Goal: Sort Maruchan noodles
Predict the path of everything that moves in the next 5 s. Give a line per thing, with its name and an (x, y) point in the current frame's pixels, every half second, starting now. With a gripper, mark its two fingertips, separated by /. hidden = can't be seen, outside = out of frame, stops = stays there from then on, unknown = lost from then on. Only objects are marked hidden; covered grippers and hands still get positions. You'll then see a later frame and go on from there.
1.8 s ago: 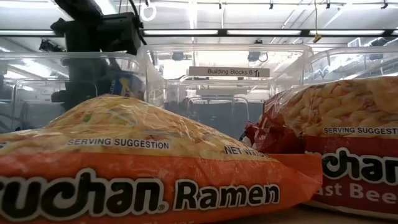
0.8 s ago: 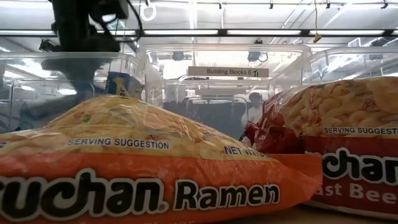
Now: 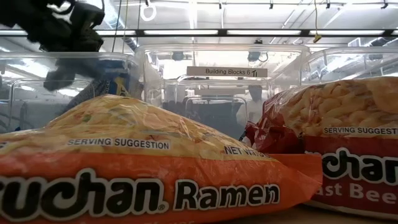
blue ramen packet: (106, 110) (111, 111) (112, 111) stops
robot's left gripper: (110, 81)/(110, 81) (113, 94)/(113, 93) (108, 103)/(111, 96) (106, 104)/(109, 94) (108, 95)/(112, 84) (117, 65)/(121, 55) (86, 61)/(91, 58) (79, 93)/(87, 90) (76, 110)/(84, 110) (79, 112)/(80, 112) (61, 127)/(62, 127)
robot's right gripper: outside outside outside outside outside outside outside/(222, 2) outside/(223, 11) (222, 5)/(226, 16) (228, 12)/(232, 22) (228, 11)/(232, 22)

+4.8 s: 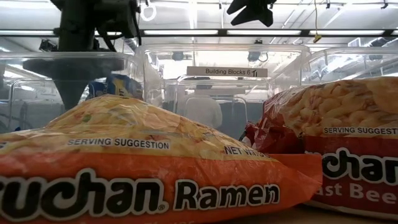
blue ramen packet: (113, 111) (117, 109) (119, 106) (120, 103) (119, 100) (111, 105) (104, 109) (100, 113) (104, 115) (116, 113) (117, 113)
clear plastic bin: (68, 108) (70, 108) (71, 107) (73, 104) (72, 102) (66, 105) (61, 107) (57, 110) (59, 112) (70, 111) (73, 111)
robot's left gripper: (70, 109)/(70, 109) (73, 134)/(74, 134) (93, 131)/(94, 131) (88, 121)/(94, 118) (82, 120)/(92, 117) (96, 87)/(103, 80) (70, 91)/(77, 86) (53, 112)/(62, 111) (44, 130)/(48, 130) (94, 117)/(95, 117) (94, 107)/(94, 107)
robot's right gripper: (228, 12)/(232, 22) (228, 11)/(232, 22) (228, 10)/(232, 21) (228, 10)/(232, 21) (228, 9)/(232, 21) (226, 19)/(232, 29) (209, 38)/(216, 47) (205, 31)/(212, 42) (205, 26)/(212, 38) stops

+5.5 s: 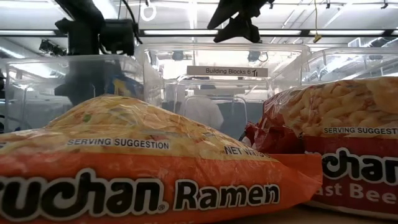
clear plastic bin: (76, 110) (81, 112) (78, 111) (74, 110) (70, 110) (68, 110) (66, 110) stops
robot's left gripper: (88, 123)/(89, 123) (97, 133)/(97, 133) (100, 122)/(101, 122) (90, 120)/(90, 119) (89, 93)/(90, 93) (83, 84)/(84, 83) (43, 93)/(44, 93) (47, 92)/(48, 92) (99, 49)/(100, 48) (108, 49)/(111, 48) (120, 56)/(122, 54)
robot's right gripper: (209, 27)/(215, 39) (211, 28)/(217, 40) (213, 41)/(220, 50) (213, 42)/(220, 51) (213, 78)/(222, 83) (222, 121)/(233, 123) (216, 133)/(225, 136) (216, 134)/(219, 135) (214, 129)/(214, 129) (214, 124)/(218, 126) (212, 138)/(219, 141)

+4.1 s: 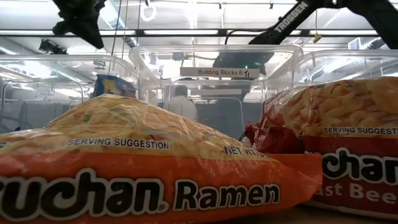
blue ramen packet: hidden hidden hidden hidden (207, 105) (192, 74) (181, 41) (168, 1) (181, 0) (195, 3) (202, 5)
robot's left gripper: (101, 48)/(102, 47) (112, 49)/(115, 47) (121, 56)/(124, 55) (139, 49)/(141, 47) (144, 45)/(146, 41) (166, 38)/(166, 29) (174, 8)/outside outside outside outside outside
robot's right gripper: (214, 123)/(214, 123) (214, 126)/(220, 129) (214, 139)/(220, 141) (210, 129)/(210, 129) (196, 74)/(196, 74) (191, 46)/(191, 46) outside outside outside outside outside

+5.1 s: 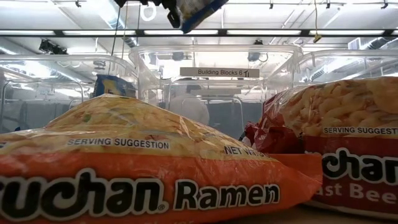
blue ramen packet: (200, 5) (189, 13) (97, 18) (56, 50) (58, 73) (59, 90) (58, 99) (57, 108) (59, 109) (61, 109) (62, 110)
robot's left gripper: outside outside outside (66, 33)/(66, 33) (69, 41)/(69, 41) (75, 76)/(75, 76) (80, 91)/(82, 91) (58, 97)/(64, 97) (57, 85)/(72, 81) outside outside

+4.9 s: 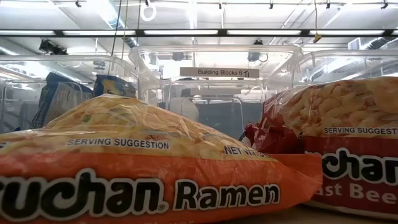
blue ramen packet: hidden hidden hidden hidden hidden (31, 68) (54, 42) (80, 14) (60, 54) (39, 88) (27, 107)
robot's left gripper: outside outside outside (60, 134)/(22, 151) (32, 154)/outside outside outside outside (62, 15)/(62, 15) (35, 74)/(36, 74) (36, 73)/(37, 72)

